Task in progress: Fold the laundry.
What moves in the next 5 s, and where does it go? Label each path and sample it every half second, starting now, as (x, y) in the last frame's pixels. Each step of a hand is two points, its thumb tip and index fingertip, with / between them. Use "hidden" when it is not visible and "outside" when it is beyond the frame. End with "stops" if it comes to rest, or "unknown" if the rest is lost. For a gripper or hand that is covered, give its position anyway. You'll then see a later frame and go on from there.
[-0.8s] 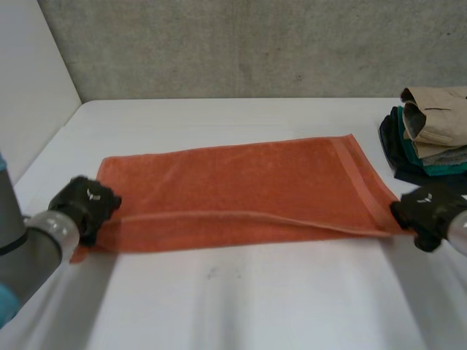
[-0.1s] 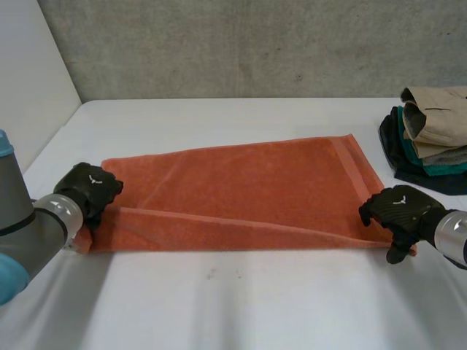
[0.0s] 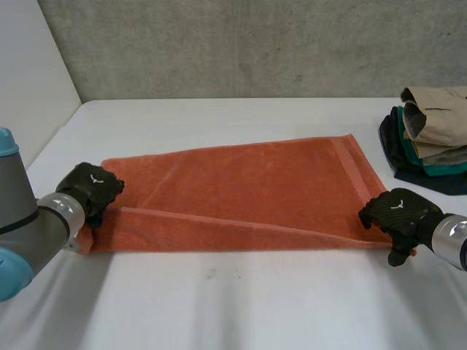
orange towel: (244, 197) (244, 201) (252, 202) (240, 188) (253, 188) (272, 191) (271, 187) (240, 186) (220, 192) (232, 195) (238, 197)
left robot hand: (96, 226)/(120, 189) (93, 247)/(120, 209) (98, 206)/(122, 174) (151, 150)/(164, 124) (148, 159)/(160, 120) (132, 184)/(144, 127) (106, 184)/(115, 117) (89, 178)/(94, 107) (141, 193)/(156, 126) (175, 201)/(195, 135) (172, 201)/(192, 134)
right robot hand: (393, 263)/(365, 225) (412, 252)/(389, 225) (399, 204)/(377, 176) (365, 159)/(353, 130) (388, 173)/(375, 145) (426, 203)/(409, 175) (366, 177)/(343, 147) (239, 170)/(206, 133) (252, 215)/(225, 170) (322, 224)/(310, 189) (322, 228)/(310, 192)

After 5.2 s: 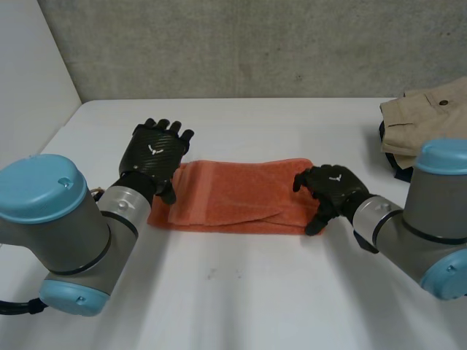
orange towel: (238, 197) (239, 198) (266, 206) (256, 207) (246, 209) (239, 209) (236, 209) (235, 208) (247, 190) (266, 159) (286, 129)
left robot hand: (170, 201)/(190, 133) (169, 199)/(189, 131) (163, 187)/(182, 114) (181, 205)/(200, 135) (199, 223)/(218, 157) (214, 229)/(241, 165) (225, 219)/(270, 152) (228, 214)/(280, 146) (221, 206)/(272, 137) (212, 194)/(261, 122) (203, 182)/(250, 107)
right robot hand: (309, 232)/(296, 188) (317, 218)/(311, 194) (305, 197)/(275, 162) (294, 207)/(269, 166) (284, 218)/(262, 169) (272, 228)/(253, 176) (259, 239)/(239, 186) (254, 248)/(233, 194) (265, 225)/(245, 174) (282, 182)/(266, 137) (300, 139)/(286, 99)

